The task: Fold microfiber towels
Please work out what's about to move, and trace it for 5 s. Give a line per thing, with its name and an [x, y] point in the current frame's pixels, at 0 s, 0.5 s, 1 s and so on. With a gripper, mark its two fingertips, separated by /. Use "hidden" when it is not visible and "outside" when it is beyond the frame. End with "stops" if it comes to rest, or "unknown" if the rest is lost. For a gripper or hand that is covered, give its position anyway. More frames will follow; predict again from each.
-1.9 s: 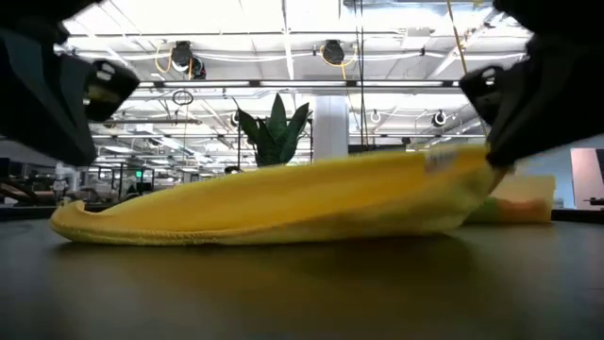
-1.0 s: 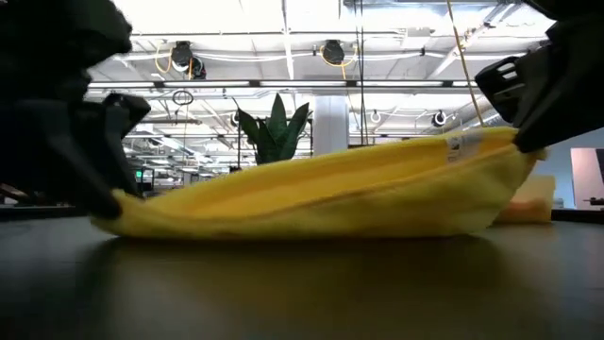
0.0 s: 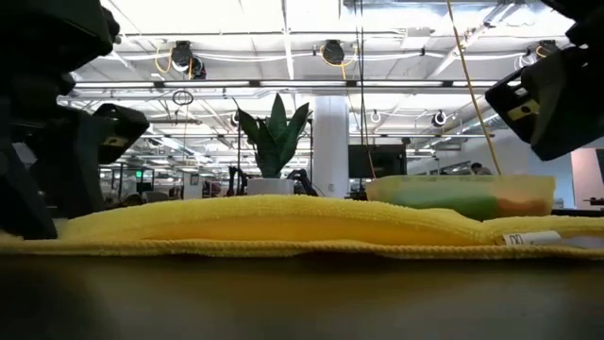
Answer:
yellow microfiber towel: [302, 229] [284, 216] [267, 198] [262, 209] [274, 223] [280, 230] [283, 232] [291, 235] [298, 239] [301, 244] [306, 243]
left gripper: [49, 240]/[94, 227] [54, 179]/[64, 172] [57, 108]/[67, 101] [40, 120]/[56, 115] [13, 132]/[62, 140] [1, 168]/[47, 178] [0, 221]/[17, 223] [104, 169]/[114, 166] [209, 134]/[218, 126] [277, 161]/[286, 147] [250, 163]/[280, 166]
right gripper: [547, 161]/[535, 149] [560, 155]/[548, 144] [552, 141]/[541, 130] [557, 148]/[539, 140] [591, 181]/[533, 188] [591, 200]/[535, 203] [569, 211]/[542, 196] [587, 163]/[578, 146] [558, 140]/[555, 127] [441, 180]/[432, 169] [473, 216]/[453, 209]

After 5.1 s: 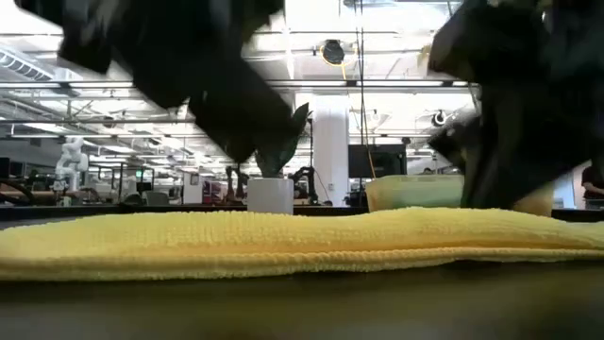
yellow microfiber towel: [307, 243] [316, 239] [326, 242] [293, 255] [278, 251] [278, 251] [288, 255] [297, 257] [297, 259] [298, 262] [299, 264]
left gripper: [240, 162]/[276, 170] [198, 221]/[210, 217] [172, 177]/[181, 172] [21, 234]/[40, 230] [208, 144]/[215, 138] [328, 195]/[337, 192] [242, 198]/[251, 194] [223, 197]/[233, 192] [232, 211]/[246, 207] [228, 217]/[246, 213] [222, 217]/[241, 213]
right gripper: [487, 223]/[464, 217] [447, 217]/[434, 213] [398, 198]/[391, 193] [351, 219]/[339, 216] [335, 137]/[327, 129] [461, 217]/[449, 211] [408, 194]/[399, 188] [390, 182]/[380, 175] [400, 186]/[390, 180] [402, 194]/[392, 187] [391, 207]/[382, 198]

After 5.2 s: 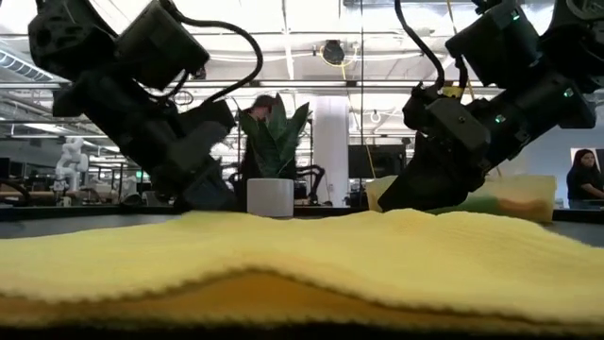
yellow microfiber towel: [300, 264] [300, 266] [300, 268] [296, 254] [289, 214] [282, 192] [280, 185] [276, 193] [271, 204] [267, 216] [260, 218]
left gripper: [219, 217]/[240, 213] [216, 220]/[233, 216] [213, 223]/[226, 219] [221, 204]/[229, 200] [236, 158]/[243, 152] [229, 142]/[236, 135] [207, 139]/[214, 131] [196, 148]/[204, 140] [189, 160]/[196, 153] [182, 172]/[189, 165] [176, 219]/[187, 215]
right gripper: [387, 212]/[377, 202] [372, 216]/[363, 208] [357, 221]/[348, 215] [354, 204]/[346, 198] [351, 161]/[345, 155] [352, 142]/[346, 134] [368, 134]/[361, 125] [363, 138]/[357, 129] [353, 146]/[346, 136] [343, 153]/[335, 144] [354, 207]/[343, 201]

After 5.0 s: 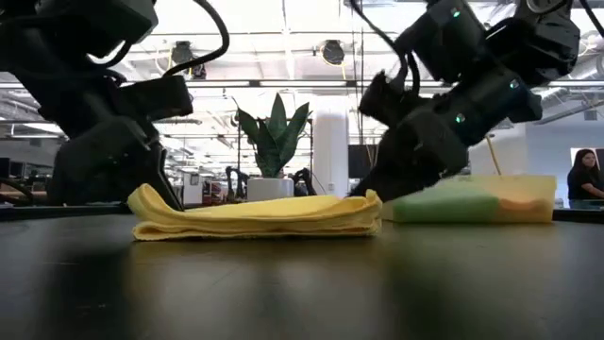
yellow microfiber towel: [260, 218] [262, 218] [261, 218] [262, 220] [265, 222] [277, 221] [297, 224] [277, 224] [265, 226] stops
left gripper: [176, 219]/[187, 215] [196, 204]/[204, 199] [146, 215]/[164, 211] [219, 216]/[233, 212] [279, 206]/[290, 201] [284, 166]/[293, 155] [245, 213]/[259, 208] [186, 221]/[203, 214] [194, 210]/[209, 204] [248, 188]/[258, 183] [211, 200]/[226, 195]
right gripper: [354, 207]/[343, 201] [321, 178]/[314, 170] [343, 210]/[332, 205] [343, 214]/[332, 209] [340, 209]/[330, 204] [331, 187]/[324, 179] [396, 215]/[370, 208] [402, 198]/[382, 190] [391, 183]/[375, 175] [377, 183]/[364, 174] [407, 196]/[390, 186]

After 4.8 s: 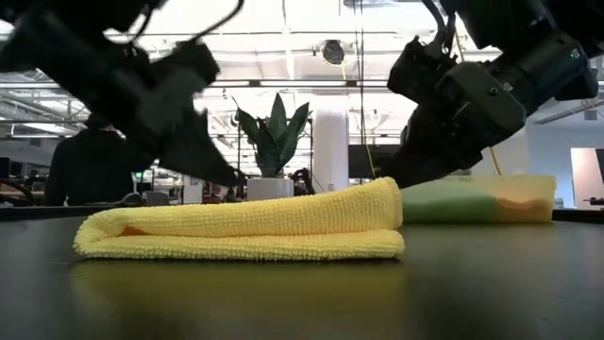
yellow microfiber towel: [255, 226] [282, 234] [295, 232] [303, 228] [311, 224] [311, 224] [310, 222] [298, 212] [281, 199] [271, 197] [295, 180]
left gripper: [232, 187]/[245, 182] [179, 220]/[197, 213] [159, 182]/[185, 179] [148, 126]/[183, 129] [137, 71]/[181, 79] [151, 185]/[220, 164] [178, 203]/[206, 177] [212, 152]/[218, 136] [216, 105]/[223, 92] [218, 106]/[225, 93] [240, 91]/[248, 81]
right gripper: [392, 191]/[378, 182] [431, 203]/[408, 193] [486, 204]/[448, 198] [545, 202]/[491, 202] [602, 200]/[534, 206] [598, 145]/[523, 157] [586, 102]/[525, 97] [505, 168]/[431, 144] [469, 225]/[406, 179] [416, 196]/[400, 176] [398, 91]/[391, 81]

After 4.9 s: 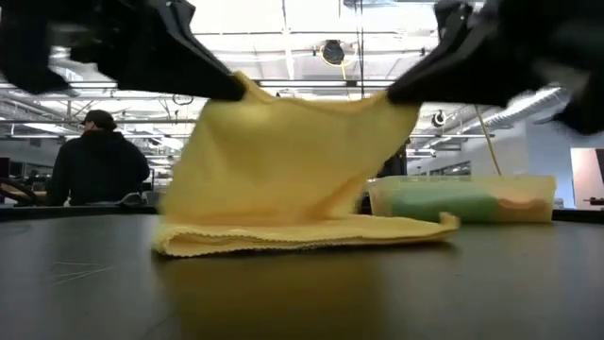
yellow microfiber towel: [288, 179] [326, 184] [340, 192] [341, 194] [346, 210] [348, 216] [349, 217] [349, 217] [347, 213] [329, 196] [321, 196]
left gripper: [238, 100]/[245, 89] [247, 57]/[259, 49] [260, 141]/[268, 135] [237, 145]/[245, 137] [206, 149]/[216, 139] [193, 153]/[218, 144] [191, 164]/[226, 156] [210, 206]/[230, 190] [222, 195]/[232, 180] [203, 140]/[210, 125] [175, 164]/[180, 149]
right gripper: [394, 103]/[387, 93] [418, 43]/[410, 35] [387, 111]/[381, 105] [433, 139]/[425, 130] [457, 175]/[448, 161] [457, 180]/[447, 166] [453, 177]/[442, 163] [452, 174]/[441, 159] [451, 173]/[441, 158] [449, 167]/[440, 151] [445, 161]/[438, 145]

